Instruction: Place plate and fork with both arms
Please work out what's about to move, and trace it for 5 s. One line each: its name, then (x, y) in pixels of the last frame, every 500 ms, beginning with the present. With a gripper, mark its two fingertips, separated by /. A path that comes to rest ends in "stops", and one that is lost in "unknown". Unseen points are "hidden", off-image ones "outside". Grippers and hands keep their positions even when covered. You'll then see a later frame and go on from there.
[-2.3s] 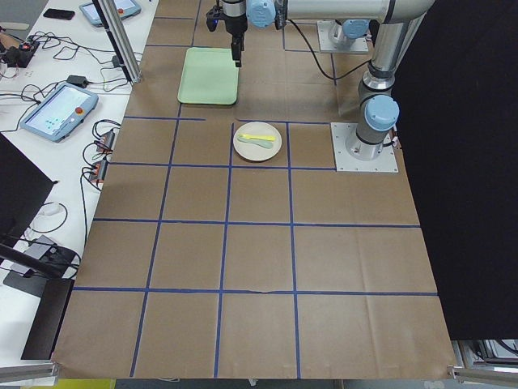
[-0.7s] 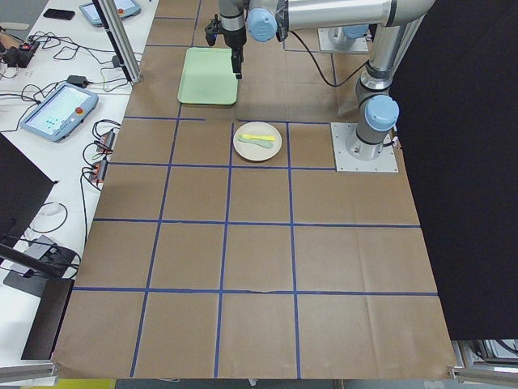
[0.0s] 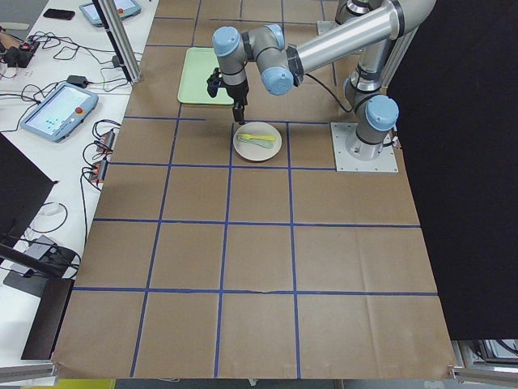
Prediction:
round white plate: (257, 141) (257, 141) (257, 141) (257, 141) (257, 141) (251, 134) (239, 118) (224, 91) (213, 72) (210, 72) (208, 71)
yellow plastic fork: (257, 137) (257, 137) (257, 137) (257, 137) (257, 137) (250, 131) (239, 115) (227, 93) hidden hidden hidden
pale green spoon: (257, 143) (257, 143) (257, 143) (257, 143) (257, 143) (250, 136) (238, 120) (226, 98) hidden hidden hidden
robot's left gripper: (243, 123)/(245, 105) (249, 153)/(252, 134) (251, 167)/(253, 148) (251, 167)/(252, 154) (253, 162)/(253, 157) (250, 156)/(250, 155) (239, 136)/(239, 135) (227, 106)/(227, 105) (218, 90)/(218, 89) (211, 87)/(211, 86) (208, 85)/(208, 84)

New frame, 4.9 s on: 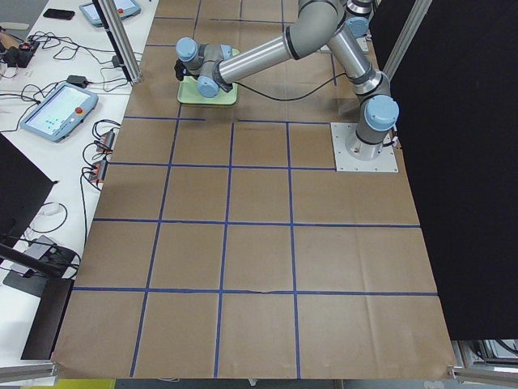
robot's left gripper: (208, 86)/(208, 85) (208, 87)/(209, 79) (213, 80)/(213, 62) (225, 62)/(225, 45) (251, 52)/(252, 36) (264, 66)/(264, 51) (264, 65)/(265, 50) (265, 68)/(265, 53) stops
robot's right gripper: outside outside outside outside outside outside (214, 17)/(213, 5) (204, 41)/(203, 30) (205, 50)/(205, 43) (209, 57)/(208, 52) (211, 64)/(210, 58)

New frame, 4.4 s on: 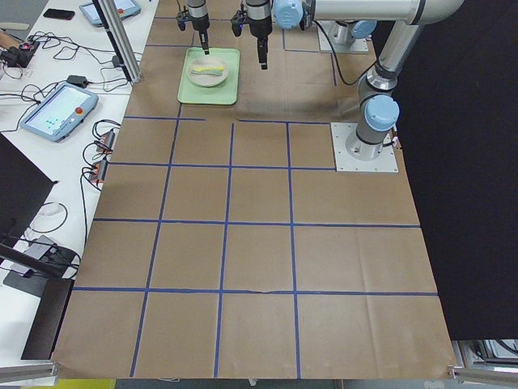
yellow plastic fork: (208, 69) (208, 69) (208, 69) (208, 69) (208, 69) (207, 66) (205, 62) (204, 59) (204, 52) (205, 43) (207, 44)
robot's right gripper: (208, 55)/(208, 49) (211, 62)/(210, 57) (211, 67)/(210, 61) (211, 69)/(211, 64) (212, 71)/(212, 65) (212, 72)/(211, 67) (210, 70)/(210, 68) (208, 66)/(208, 64) (209, 53)/(209, 52) (209, 43)/(209, 42) (214, 53)/(214, 52)

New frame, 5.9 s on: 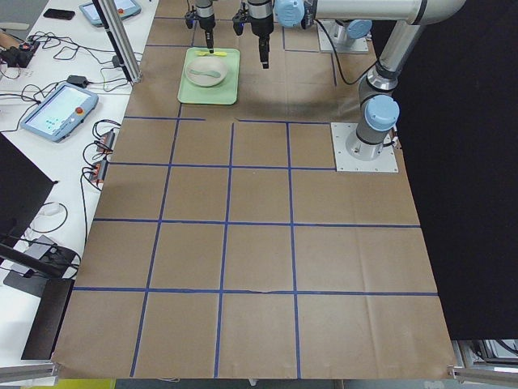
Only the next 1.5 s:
robot's right gripper: (212, 53)/(212, 45) (218, 27)/(217, 15) (233, 0)/outside outside

